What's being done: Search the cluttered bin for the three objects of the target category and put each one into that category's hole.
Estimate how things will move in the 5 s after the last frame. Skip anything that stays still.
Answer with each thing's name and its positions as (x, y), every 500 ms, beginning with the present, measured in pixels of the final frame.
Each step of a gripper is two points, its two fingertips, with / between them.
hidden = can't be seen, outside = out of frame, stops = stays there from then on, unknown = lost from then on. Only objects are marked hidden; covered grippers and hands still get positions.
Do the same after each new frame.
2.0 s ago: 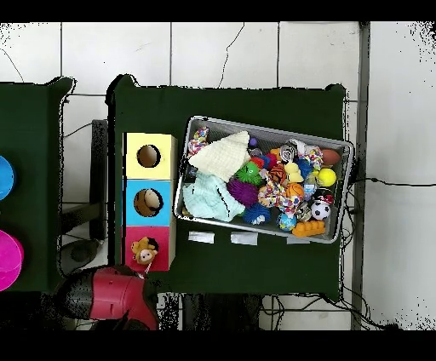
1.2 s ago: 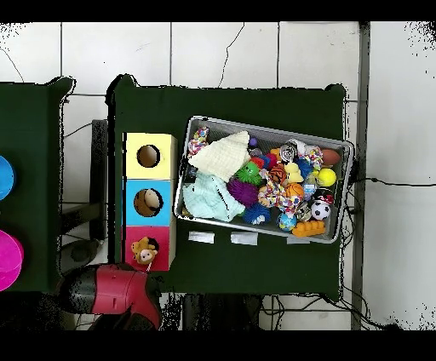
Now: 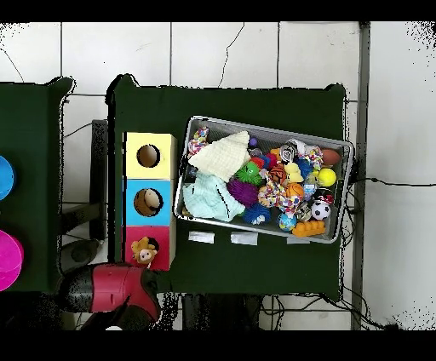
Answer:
robot gripper: (140, 270)/(149, 268) (138, 268)/(147, 267) (137, 263)/(148, 262) (137, 259)/(148, 259) (139, 256)/(149, 257) (139, 255)/(149, 256) (139, 254)/(149, 254) (140, 251)/(150, 252) stops

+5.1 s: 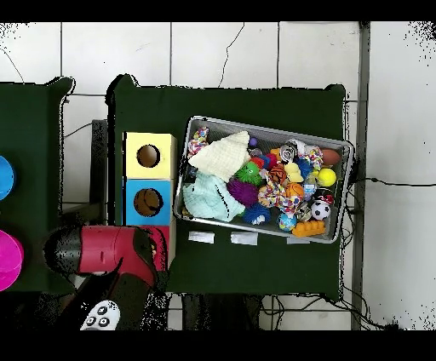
robot gripper: (141, 249)/(151, 249) (142, 248)/(151, 249) (142, 247)/(151, 248) (142, 247)/(151, 247) (142, 246)/(151, 247) (142, 247)/(151, 248) (141, 249)/(151, 250) (137, 246)/(150, 247) (133, 238)/(153, 239) (134, 227)/(160, 228) (152, 215)/(179, 216)

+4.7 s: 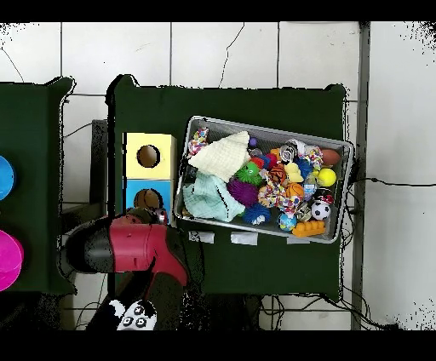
dark orange basketball: (278, 175) (278, 175) (278, 175) (278, 175) (278, 175) (278, 175) (278, 175) (278, 175) (278, 172) (278, 168) (277, 164)
robot gripper: (136, 223)/(163, 224) (162, 209)/(190, 210) (191, 203)/(218, 204) (217, 202)/(244, 203) (238, 199)/(265, 200) (252, 195)/(279, 197) (261, 192)/(288, 194) (264, 190)/(291, 192) (265, 187)/(293, 189) (266, 183)/(293, 185) (266, 179)/(293, 181)

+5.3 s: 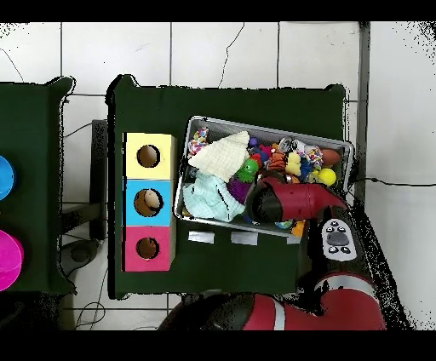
dark orange basketball: (276, 162) (272, 160) (277, 162) (277, 162) (277, 162) (277, 162) (275, 163) (273, 163) (271, 164) (269, 161) (268, 149)
robot gripper: (265, 177)/(292, 180) (260, 174)/(287, 176) (257, 172)/(284, 174) (257, 172)/(285, 174) (260, 171)/(288, 173) (266, 170)/(293, 172) (266, 168)/(293, 170) (263, 168)/(290, 170) (261, 166)/(284, 168) (259, 162)/(279, 164) (258, 150)/(277, 153)

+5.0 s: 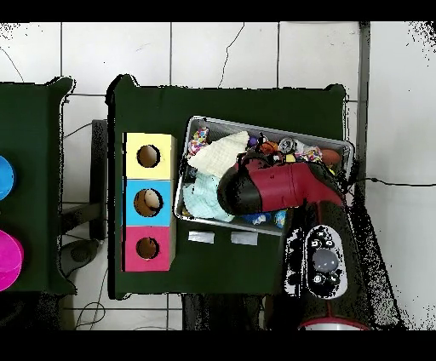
dark orange basketball: (268, 149) hidden hidden (239, 184) (239, 178) (236, 176) (237, 175) (235, 174) (232, 175) (232, 170) (233, 163)
multicolored dotted cloth: (278, 166) (255, 179) (249, 182) (250, 180) (253, 178) (252, 177) (252, 177) (251, 177) (248, 178) (248, 173) (249, 164)
robot gripper: (258, 150)/(277, 153) (238, 178)/(258, 180) (226, 192)/(245, 193) (229, 186)/(248, 188) (230, 179)/(249, 180) (229, 177)/(248, 178) (229, 176)/(248, 177) (227, 174)/(246, 176) (223, 175)/(242, 176) (222, 171)/(241, 172) (223, 163)/(243, 163)

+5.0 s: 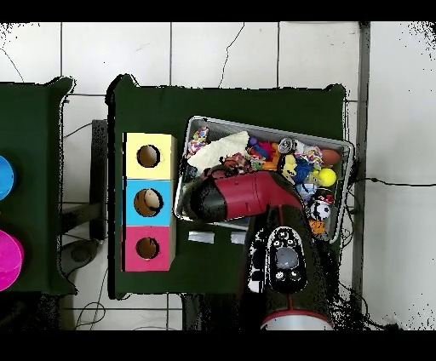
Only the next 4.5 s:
dark orange basketball: (233, 163) (236, 165) (237, 170) hidden hidden (233, 164) hidden hidden (224, 134) (229, 144)
multicolored dotted cloth: (249, 164) (255, 158) (251, 161) (250, 166) (248, 170) (255, 159) (248, 160) (238, 165) (233, 153) (232, 147)
robot gripper: (223, 163)/(243, 163) (226, 166)/(246, 166) (228, 172)/(247, 172) (228, 180)/(247, 180) (227, 182)/(246, 182) (224, 171)/(243, 170) (216, 166)/(235, 165) (209, 168)/(228, 167) (212, 148)/(231, 147) (219, 144)/(238, 142)

